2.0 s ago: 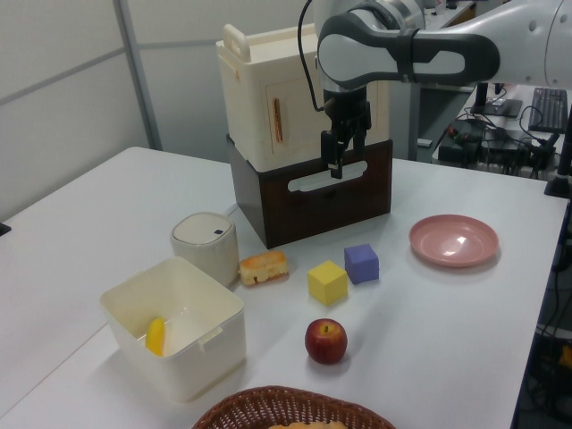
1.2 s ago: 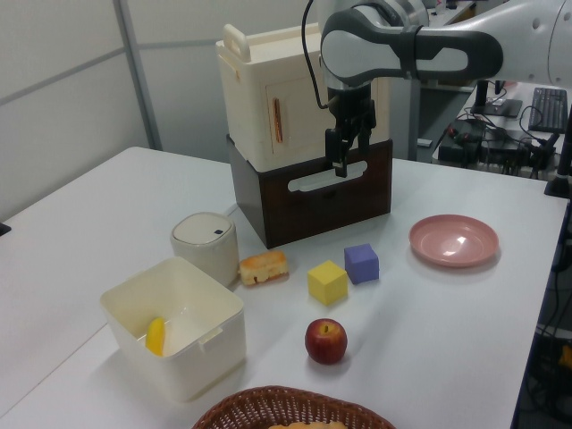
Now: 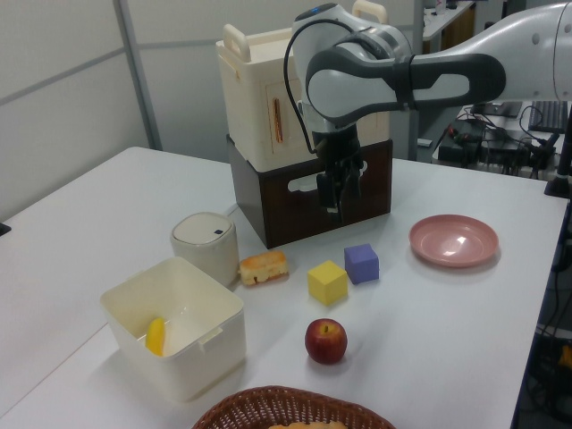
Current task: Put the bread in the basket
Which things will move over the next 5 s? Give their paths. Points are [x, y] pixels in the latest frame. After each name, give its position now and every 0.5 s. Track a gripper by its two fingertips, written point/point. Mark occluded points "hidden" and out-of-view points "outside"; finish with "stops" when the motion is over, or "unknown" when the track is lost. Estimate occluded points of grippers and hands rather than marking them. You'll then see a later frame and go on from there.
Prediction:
golden crimped pastry: [308, 427] [308, 427] [308, 427] [308, 427] [308, 427] hidden [299, 426] [287, 418] [280, 406] [249, 423] [264, 424]
gripper: [355, 195]/[339, 220] [350, 206]/[334, 231] [327, 227]/[313, 256] [293, 317]/[281, 357] [287, 420]/outside outside outside [277, 408]/[277, 409] [277, 384]/[277, 385] [279, 374]/[274, 392] [286, 281]/[268, 318]

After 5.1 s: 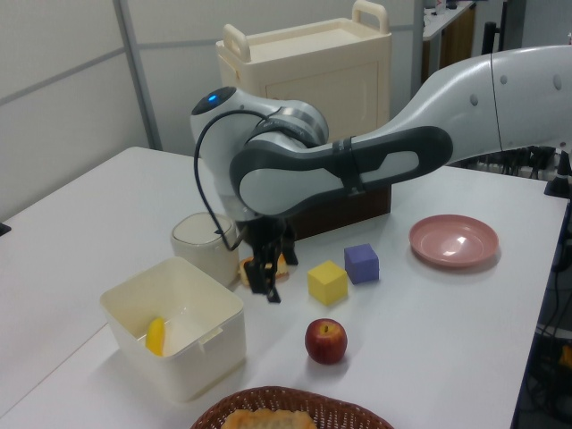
rectangular toasted bread: [263, 267] [263, 267] [263, 267] [263, 268] [263, 263] [265, 250] [287, 236] [291, 261] [287, 335] [308, 407] hidden
gripper: [292, 264]/[276, 300] [310, 218]/[301, 248] [291, 227]/[286, 257] [280, 246]/[278, 278] [274, 257]/[273, 273] [275, 243]/[275, 246] [298, 229]/[297, 231] [301, 251]/[301, 253] [288, 311]/[289, 313] [285, 326]/[290, 354] [296, 269]/[297, 304]

